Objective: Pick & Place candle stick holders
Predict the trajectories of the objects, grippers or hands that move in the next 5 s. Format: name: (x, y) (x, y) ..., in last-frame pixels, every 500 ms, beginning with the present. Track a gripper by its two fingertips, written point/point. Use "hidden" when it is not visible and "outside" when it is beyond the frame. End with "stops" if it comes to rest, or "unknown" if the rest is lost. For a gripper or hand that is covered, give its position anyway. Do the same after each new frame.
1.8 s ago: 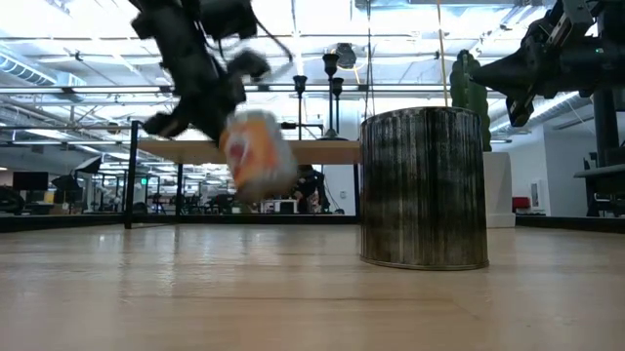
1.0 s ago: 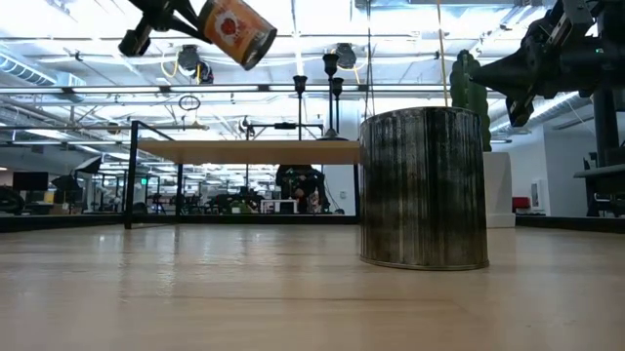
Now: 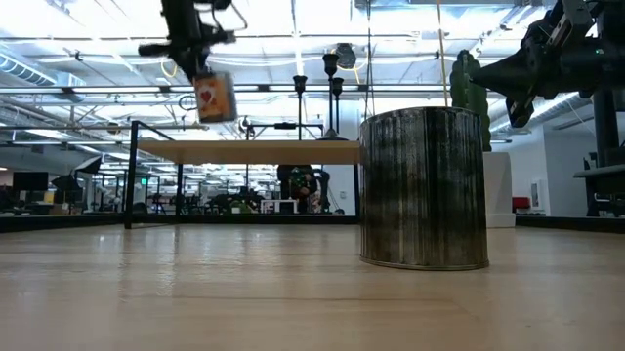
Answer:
orange tin candle holder with heart: (215, 98) (205, 130) stops
robot's left gripper: (199, 90)/(199, 90) (191, 124)/(191, 124) (192, 125)/(192, 125) (189, 122)/(190, 122) (187, 121)/(193, 121) (184, 109)/(192, 108) (204, 73)/(211, 70) (242, 18)/(248, 8) outside (336, 22)/(342, 6) (354, 70)/(366, 54)
robot's right gripper: (469, 77)/(469, 77) (469, 76)/(469, 76) (469, 77)/(469, 77) (469, 77)/(469, 77) (469, 77)/(469, 77) (469, 76)/(469, 76) (469, 76)/(469, 76) (469, 76)/(469, 76) (470, 81)/(470, 81) (471, 90)/(471, 90) (470, 89)/(470, 89)

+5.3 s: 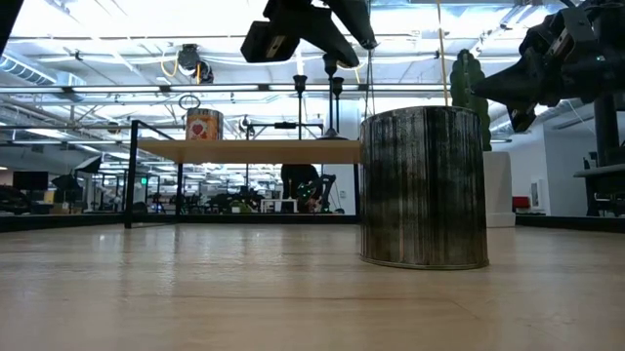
ribbed metal candle holder: (424, 187) (424, 187) (424, 187) (424, 187) (424, 187) (455, 182) (434, 155) (352, 52) (291, 29) (270, 65) (252, 89)
robot's left gripper: (358, 66)/(371, 49) (354, 80)/(385, 50) (353, 131)/(396, 100) (357, 161)/(403, 133) (353, 193)/(400, 171) (388, 181)/(396, 177) (391, 165)/(392, 165) (325, 36)/(326, 36) (272, 25)/(272, 25) (252, 58)/(252, 58) (237, 79)/(237, 79)

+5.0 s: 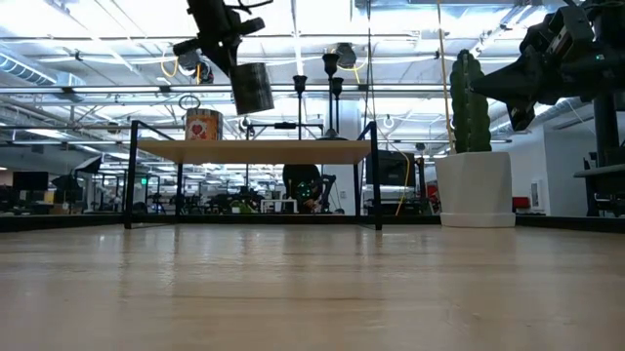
ribbed metal candle holder: (252, 89) (250, 109) (248, 118) (249, 124) (248, 127) stops
robot's left gripper: (237, 79)/(237, 79) (241, 102)/(241, 102) (235, 110)/(235, 110) (237, 117)/(237, 117) (239, 119)/(239, 119) (234, 120)/(235, 120) (233, 120)/(234, 120) (231, 118)/(238, 117) (242, 73)/(249, 71) (268, 44)/(273, 38) outside

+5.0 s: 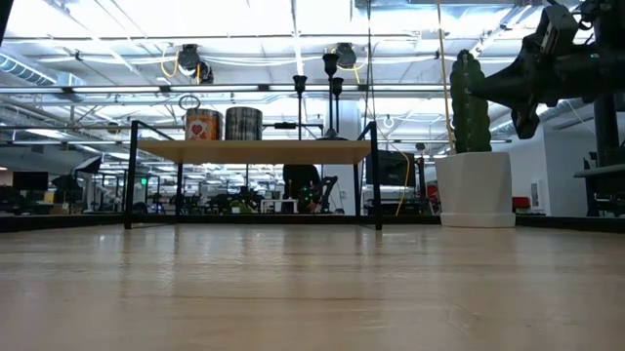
robot's left gripper: outside outside outside outside (253, 9)/outside (165, 12)/outside (128, 14)/outside (121, 17)/(109, 1) (124, 29)/(110, 15) (120, 42)/(106, 28) (121, 42)/(107, 27)
robot's right gripper: (468, 90)/(468, 90) (493, 29)/(493, 29) (515, 4)/(515, 4) outside outside outside outside outside outside outside outside

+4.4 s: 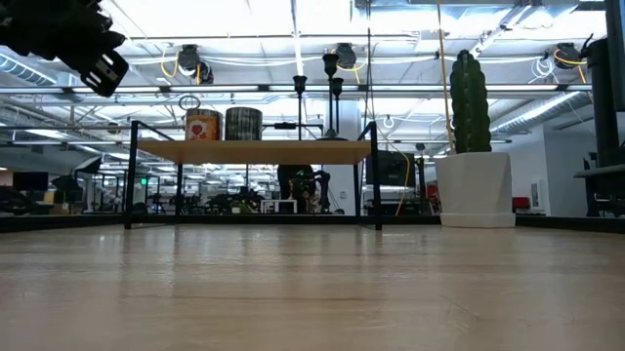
robot's left gripper: (123, 40)/(109, 26) (121, 42)/(107, 28) (121, 43)/(107, 27) (121, 42)/(107, 27) (121, 42)/(107, 27) (121, 42)/(107, 27) (121, 42)/(107, 27) (120, 43)/(107, 28) (119, 50)/(105, 35) (117, 56)/(103, 42) (116, 58)/(103, 44)

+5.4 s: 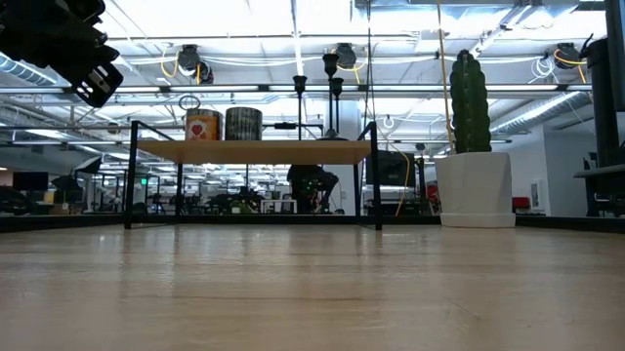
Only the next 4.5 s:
ribbed metal candle holder: hidden hidden (559, 27) (456, 59) (371, 75) (321, 58) (298, 42) (281, 62) (274, 84) (275, 89)
robot's left gripper: (117, 56)/(103, 42) (122, 36)/(110, 18) (147, 52)/(141, 37) (176, 21)/(170, 6) (209, 13)/outside outside (221, 13)/outside outside (228, 24)/(228, 14) (235, 63)/(237, 55)
robot's right gripper: outside outside (576, 39)/(576, 39) (445, 55)/(445, 55) (382, 83)/(382, 83) (341, 55)/(341, 55) (310, 30)/(310, 30) (291, 45)/(291, 45) (292, 81)/(292, 81) (291, 77)/(291, 77)

